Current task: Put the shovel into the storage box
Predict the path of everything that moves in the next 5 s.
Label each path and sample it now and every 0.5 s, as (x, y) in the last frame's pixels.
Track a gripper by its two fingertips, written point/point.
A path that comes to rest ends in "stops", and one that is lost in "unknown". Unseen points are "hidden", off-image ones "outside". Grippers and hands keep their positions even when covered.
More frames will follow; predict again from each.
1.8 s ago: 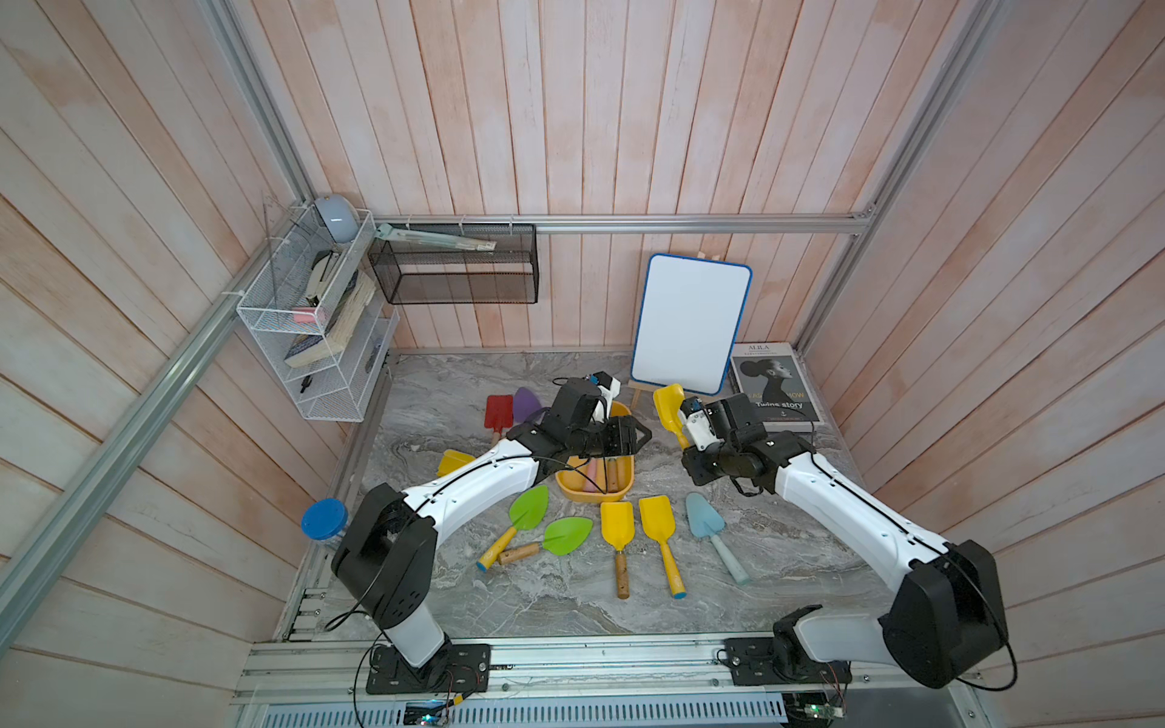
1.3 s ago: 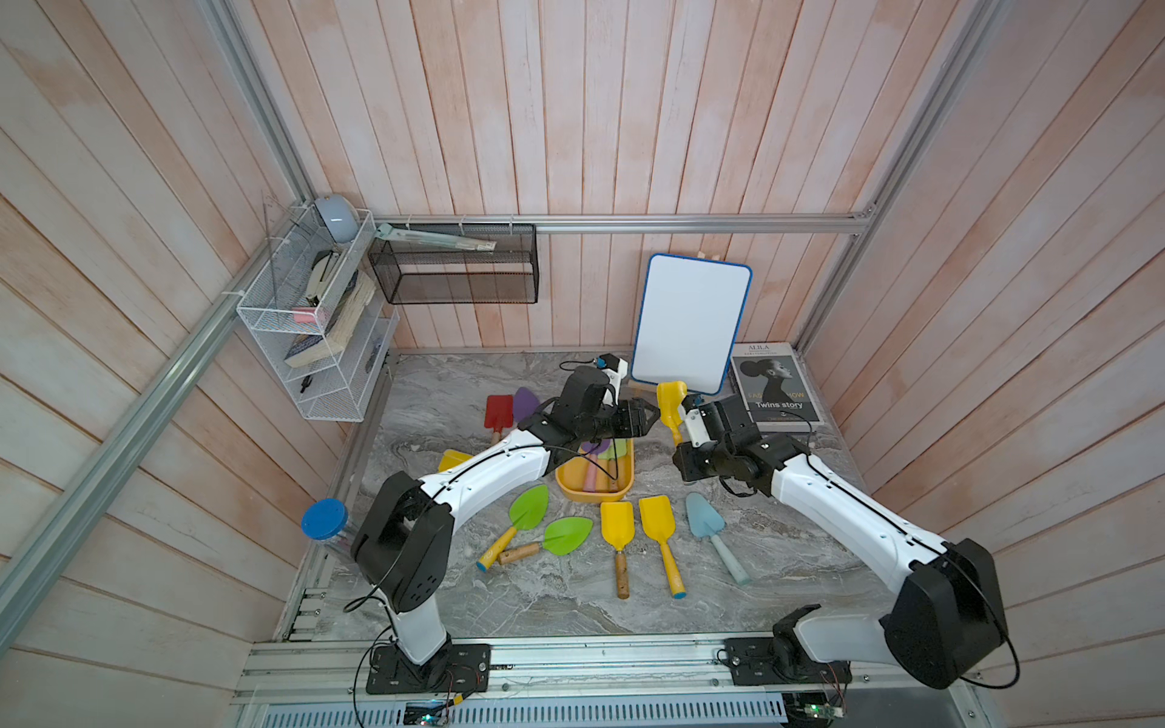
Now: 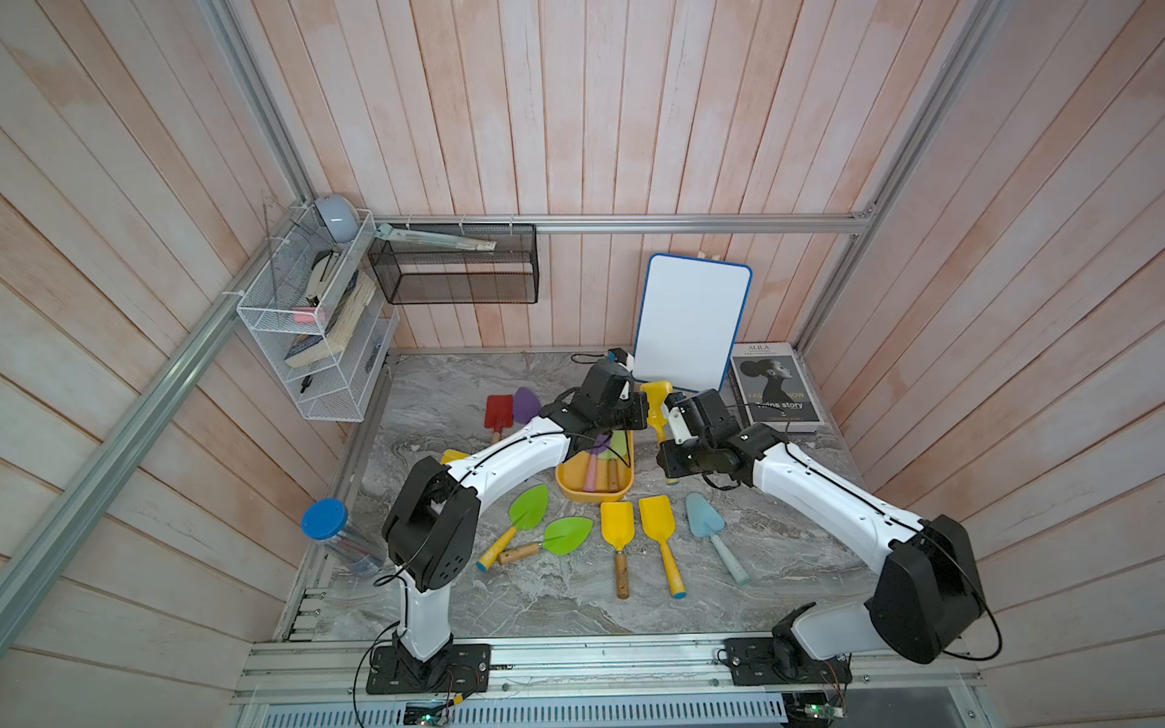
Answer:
yellow shovel with wooden handle: (657, 417) (657, 417) (630, 391) (594, 406) (600, 420) (603, 429) (603, 438) stops
robot's left gripper: (646, 406)/(646, 406) (642, 404)/(644, 404) (614, 377)/(615, 377) (578, 394)/(579, 394) (587, 407)/(588, 407) (593, 415)/(594, 415) (593, 426)/(594, 426) (593, 431)/(594, 430) (589, 436)/(599, 435) (589, 430)/(610, 429) (577, 430)/(606, 429)
robot's right gripper: (658, 460)/(669, 458) (654, 457)/(671, 454) (673, 436)/(692, 435) (679, 444)/(698, 444) (679, 449)/(697, 448) (678, 453)/(696, 452) (677, 455)/(695, 454) (677, 454)/(694, 453) (677, 455)/(694, 454) (677, 456)/(695, 455) (684, 461)/(702, 461)

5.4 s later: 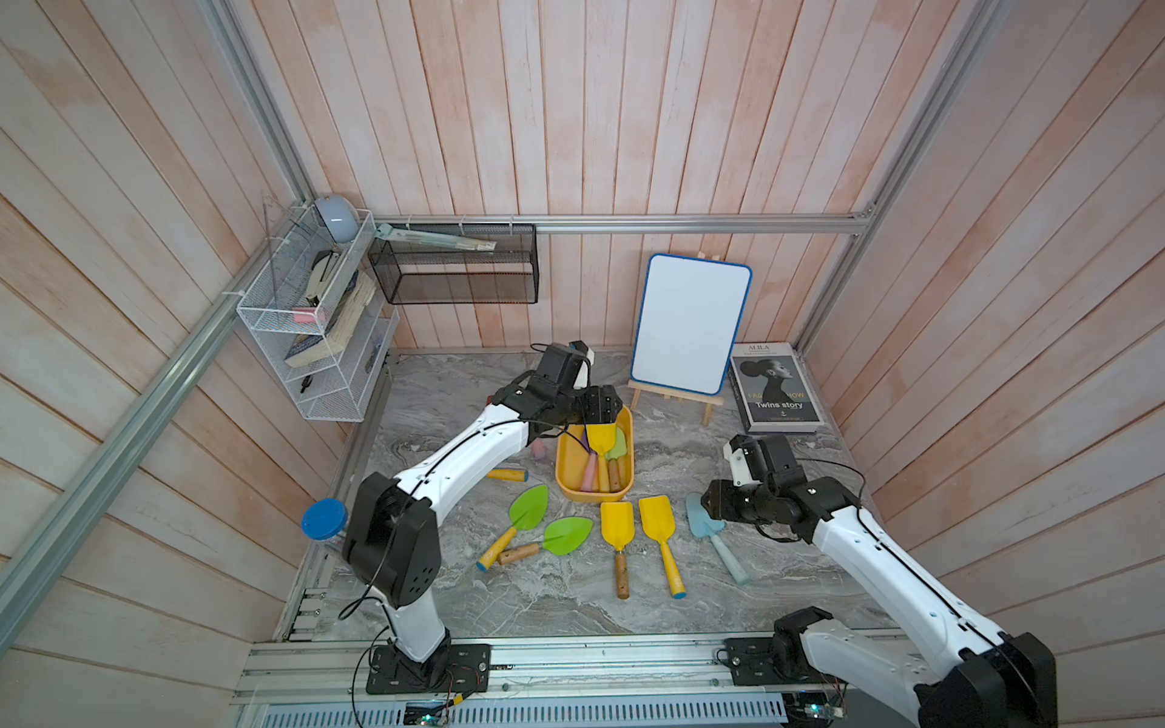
light blue shovel: (714, 533) (714, 533) (714, 533) (718, 534) (725, 532) (694, 500) (650, 458) (637, 455) (634, 456) stops
robot's left gripper: (588, 407)/(621, 405) (590, 430)/(620, 426) (597, 439)/(626, 437) (596, 438)/(624, 437) (595, 442)/(624, 438) (610, 462)/(637, 457) (619, 457)/(639, 452) (610, 454)/(630, 451) (615, 452)/(626, 451) stops
robot's right gripper: (702, 501)/(725, 504) (704, 546)/(738, 555) (714, 550)/(747, 562) (716, 567)/(744, 577) (717, 569)/(730, 574) (684, 522)/(696, 525) (648, 505)/(659, 505) (640, 504)/(650, 504) stops

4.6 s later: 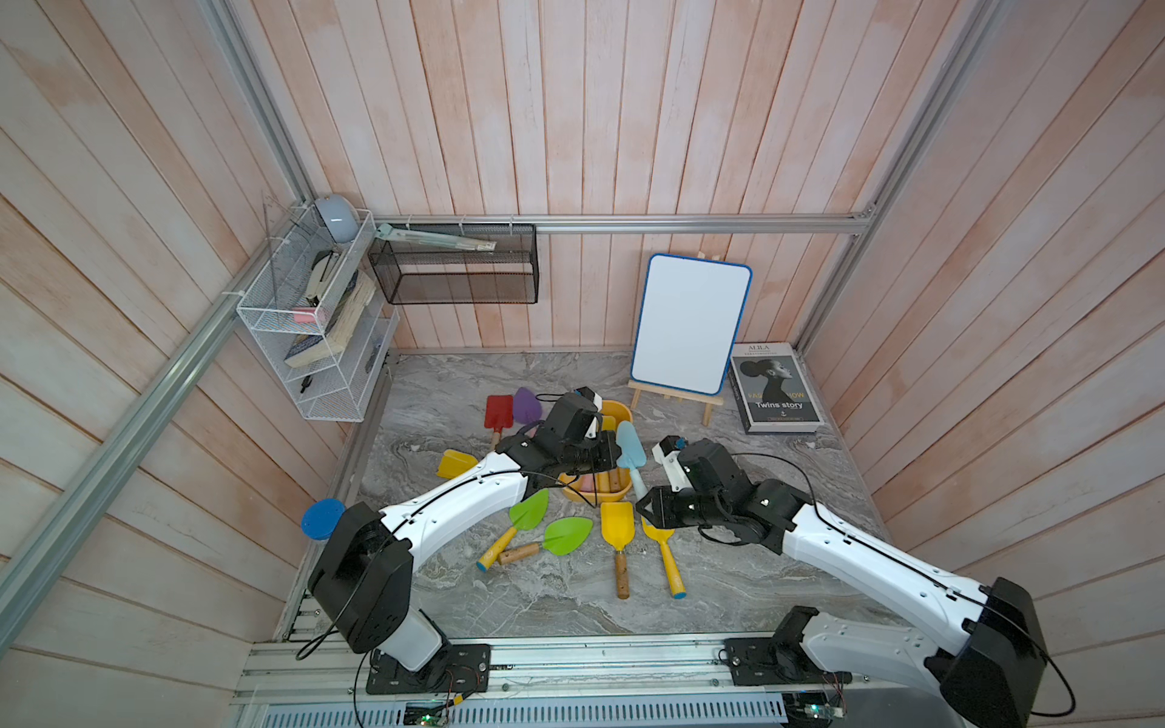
light blue shovel: (633, 459) (624, 453) (602, 445) (583, 440) (572, 446) stops
robot's left gripper: (619, 452)/(620, 452) (609, 447)/(610, 446) (581, 411)/(582, 411) (570, 418)/(571, 418) (566, 420)/(567, 421) (570, 428)/(572, 428) (576, 430)/(578, 430) (574, 430)/(581, 431) (572, 431)/(590, 433) stops

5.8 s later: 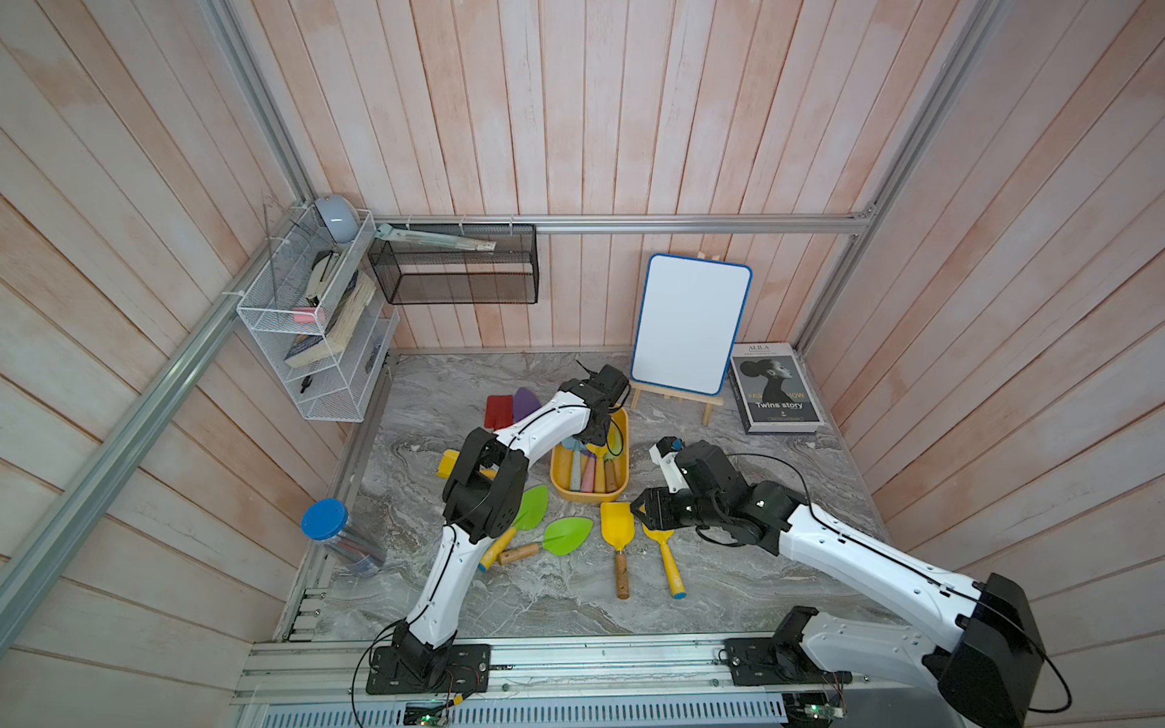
yellow shovel with blue-tipped yellow handle: (663, 539) (663, 539) (663, 539) (666, 539) (668, 533) (663, 510) (653, 497) (644, 485) (643, 482) (643, 480) (625, 453)
robot's left gripper: (567, 426)/(594, 434) (563, 412)/(595, 416) (554, 458)/(587, 456) (577, 476)/(607, 474) (580, 477)/(610, 475) (591, 478)/(620, 476) (608, 472)/(635, 469) (614, 468)/(631, 466) (617, 472)/(627, 470) (624, 470)/(626, 470) (612, 441)/(613, 441)
robot's right gripper: (631, 508)/(651, 505) (654, 515)/(674, 516) (666, 565)/(686, 566) (666, 575)/(685, 576) (672, 582)/(685, 583) (661, 557)/(674, 557) (647, 533)/(660, 532) (646, 534)/(658, 532) (645, 534)/(658, 532) (645, 534)/(657, 533) (640, 525)/(657, 523)

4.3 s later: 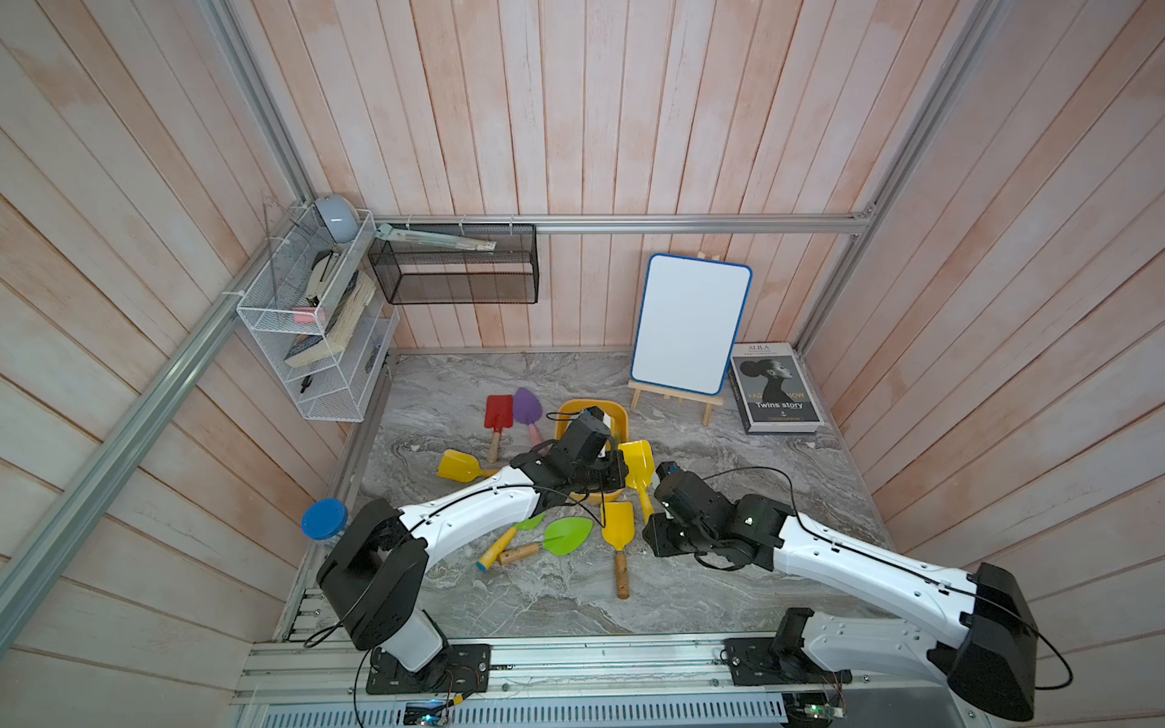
yellow shovel with blue-tipped yellow handle: (643, 482) (643, 477) (603, 426) (589, 426) (584, 434) (585, 441) stops
robot's left gripper: (624, 470)/(627, 470) (624, 464)/(626, 463) (585, 408)/(587, 407) (572, 411)/(574, 411) (572, 416)/(573, 417) (573, 423)/(574, 423) (575, 432)/(576, 432) (575, 434)/(578, 434) (575, 440)/(590, 442) (566, 425)/(589, 428) (566, 416)/(594, 416)

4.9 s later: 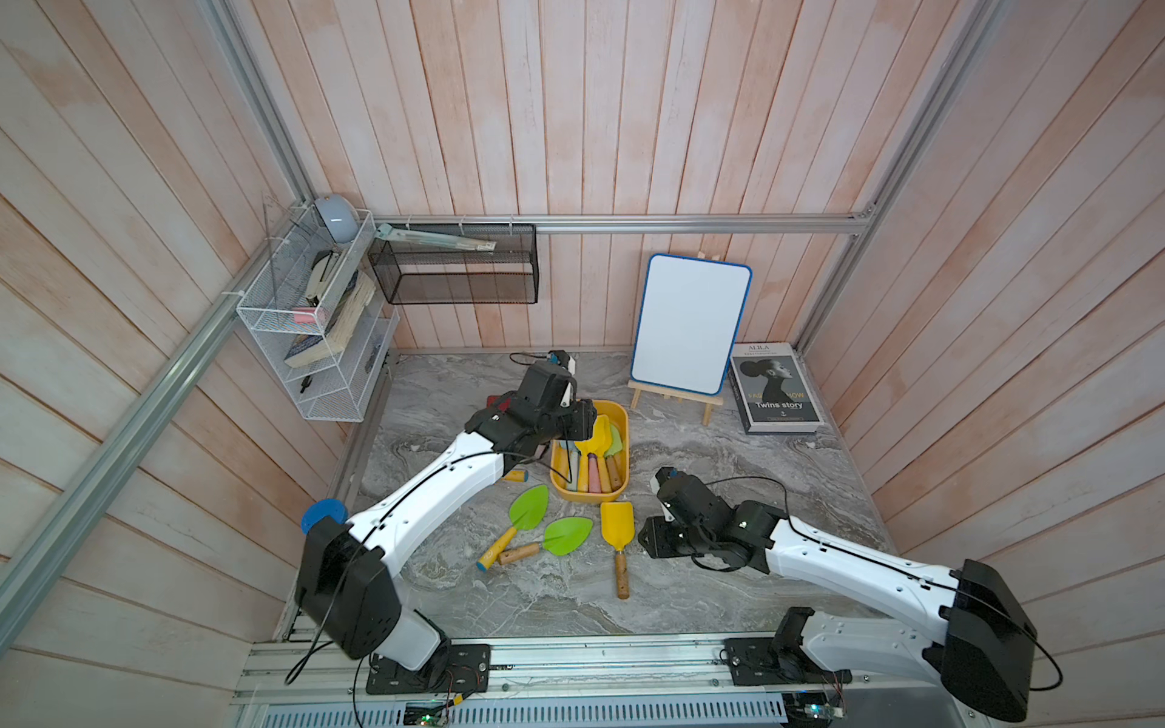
yellow shovel with wooden handle: (619, 542) (619, 542) (623, 540) (632, 536) (641, 531) (643, 524) (645, 516) (646, 509) (648, 505) (616, 457) (585, 442)
robot's left gripper: (567, 413)/(595, 414) (561, 450)/(588, 447) (561, 465)/(587, 462) (561, 465)/(587, 462) (582, 494)/(607, 491) (611, 500)/(638, 499) (618, 493)/(636, 492) (627, 493)/(633, 492) (631, 488)/(633, 488) (602, 442)/(603, 442) (569, 424)/(571, 424)
robot's right gripper: (639, 538)/(655, 537) (619, 564)/(635, 563) (618, 584)/(636, 584) (620, 582)/(631, 582) (642, 572)/(654, 573) (645, 558)/(657, 559) (644, 554)/(656, 555) (643, 552)/(655, 553) (642, 550)/(655, 550) (632, 537)/(652, 538) (634, 530)/(654, 531)

